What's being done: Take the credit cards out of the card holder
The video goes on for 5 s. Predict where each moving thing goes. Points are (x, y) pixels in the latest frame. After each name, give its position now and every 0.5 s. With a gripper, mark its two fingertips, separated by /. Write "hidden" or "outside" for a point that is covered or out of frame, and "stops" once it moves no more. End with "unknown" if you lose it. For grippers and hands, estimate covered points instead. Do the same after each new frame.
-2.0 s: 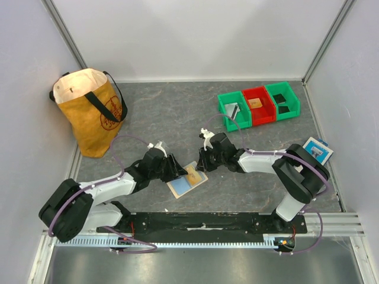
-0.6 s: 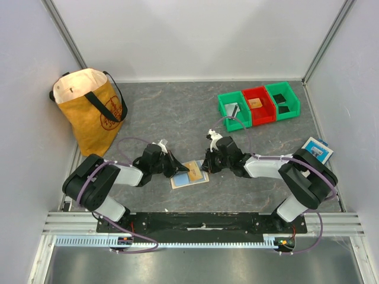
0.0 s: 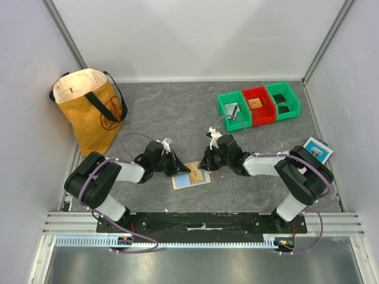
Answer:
robot's left gripper: (190, 171)/(190, 171) (187, 172)/(189, 172) (188, 174)/(189, 173) (190, 175)/(190, 175) (188, 177)/(188, 177) stops

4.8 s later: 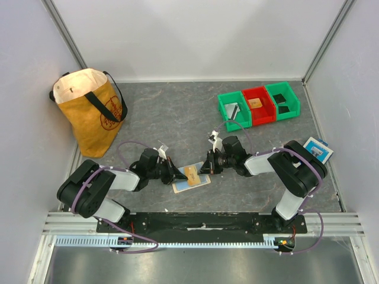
orange credit card: (192, 176) (190, 176) (190, 176) (190, 176) (183, 171) (176, 166) (175, 158) (174, 152) (182, 150) (192, 149) (200, 157)
robot's left gripper: (187, 178)/(187, 178) (184, 179)/(184, 179) (184, 179)/(186, 177) (186, 177)/(186, 177) (181, 177)/(181, 177) (172, 171)/(172, 171) (171, 161)/(171, 161) (171, 155)/(171, 155) (173, 154)/(173, 154) (172, 151)/(180, 150) (181, 135)/(189, 144)
robot's right gripper: (199, 173)/(199, 173) (199, 173)/(199, 173) (199, 173)/(199, 173) (199, 173)/(199, 173) (199, 173)/(199, 173) (201, 168)/(203, 167) (186, 157)/(191, 157) (184, 154)/(187, 154) (183, 154)/(183, 154) (202, 148)/(202, 148) (208, 159)/(208, 159)

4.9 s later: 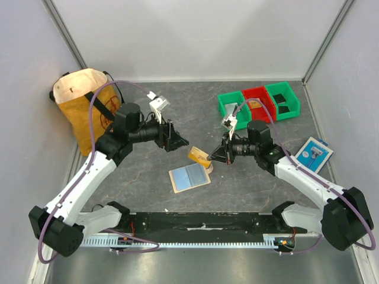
orange credit card: (200, 157) (199, 160) (199, 161) (199, 150) (199, 139) (207, 134) (210, 133) (228, 118) (255, 101) (259, 98) (256, 102)
robot's left gripper: (180, 134)/(188, 142) (192, 150)/(194, 160) (197, 159)/(197, 159) (192, 153)/(192, 153) (192, 138)/(192, 138) (201, 133)/(201, 133) (201, 135)/(201, 134) (167, 132)/(178, 128) (131, 133)/(150, 132) (129, 136)/(149, 135) (130, 136)/(149, 136)
robot's right gripper: (208, 158)/(208, 158) (208, 159)/(208, 159) (208, 163)/(208, 163) (207, 160)/(209, 151) (209, 148)/(211, 143) (209, 138)/(210, 136) (209, 137)/(209, 137) (227, 122)/(227, 122) (257, 106)/(257, 106) (262, 97)/(262, 97) (254, 103)/(255, 103)

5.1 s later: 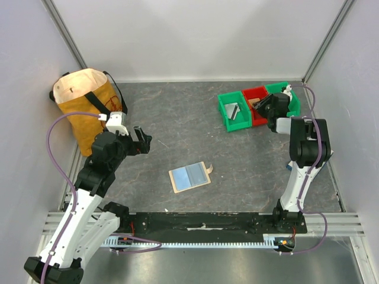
robot's left gripper: (131, 136)/(150, 136) (138, 138)/(156, 139) (161, 148)/(173, 148) (176, 170)/(187, 170) (177, 179)/(183, 179) (180, 180)/(184, 179) (178, 180)/(182, 179) (176, 181)/(179, 180) (176, 181)/(179, 181) stops
robot's right gripper: (255, 104)/(258, 107) (255, 100)/(265, 105) (210, 140)/(221, 138) (195, 174)/(203, 171) (195, 175)/(202, 172) (193, 177)/(196, 175) (189, 172)/(195, 170) (195, 170)/(202, 166) (195, 173)/(201, 170) (193, 172)/(197, 170) (181, 175)/(184, 173)

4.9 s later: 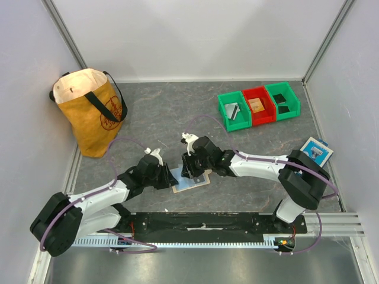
black credit card: (197, 175) (197, 175) (197, 175) (197, 175) (196, 175) (193, 175) (190, 175) (185, 178) stops
robot's left gripper: (175, 182)/(177, 182) (167, 174)/(170, 173) (175, 176)/(179, 175) (174, 180)/(178, 179) (174, 180)/(178, 179) (175, 180)/(178, 179) (175, 180)/(178, 180) (168, 176)/(172, 175) (177, 179)/(180, 178) (178, 180)/(178, 180) (177, 180)/(177, 180)
robot's right gripper: (182, 175)/(185, 173) (174, 180)/(178, 177) (192, 168)/(199, 165) (195, 172)/(202, 169) (194, 174)/(200, 171) (192, 173)/(197, 171) (186, 174)/(190, 172) (177, 180)/(182, 177) (187, 170)/(191, 169) (186, 173)/(190, 172) (187, 174)/(188, 174)

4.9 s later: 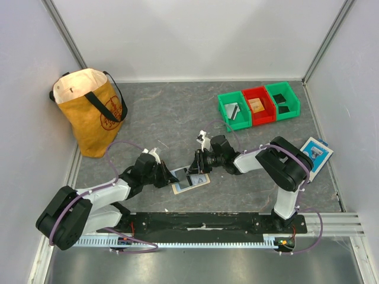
black credit card: (184, 179) (184, 178) (187, 178) (186, 178) (186, 178) (193, 174) (197, 171) (198, 169) (202, 166) (202, 162) (188, 149)
robot's left gripper: (177, 180)/(177, 180) (177, 181)/(177, 181) (177, 181)/(177, 181) (178, 181)/(178, 181) (177, 182)/(177, 182) (171, 175)/(176, 174) (181, 168)/(193, 176) (193, 172)/(204, 184) (202, 173)/(203, 174) (198, 168)/(198, 168) (184, 154)/(184, 154)
robot's right gripper: (187, 174)/(188, 174) (188, 175)/(188, 175) (191, 174)/(192, 174) (189, 175)/(190, 175) (190, 175)/(190, 175) (198, 171)/(198, 171) (201, 165)/(201, 165) (202, 166)/(202, 166) (202, 164)/(202, 164) (202, 153)/(207, 154) (206, 148)/(214, 147)

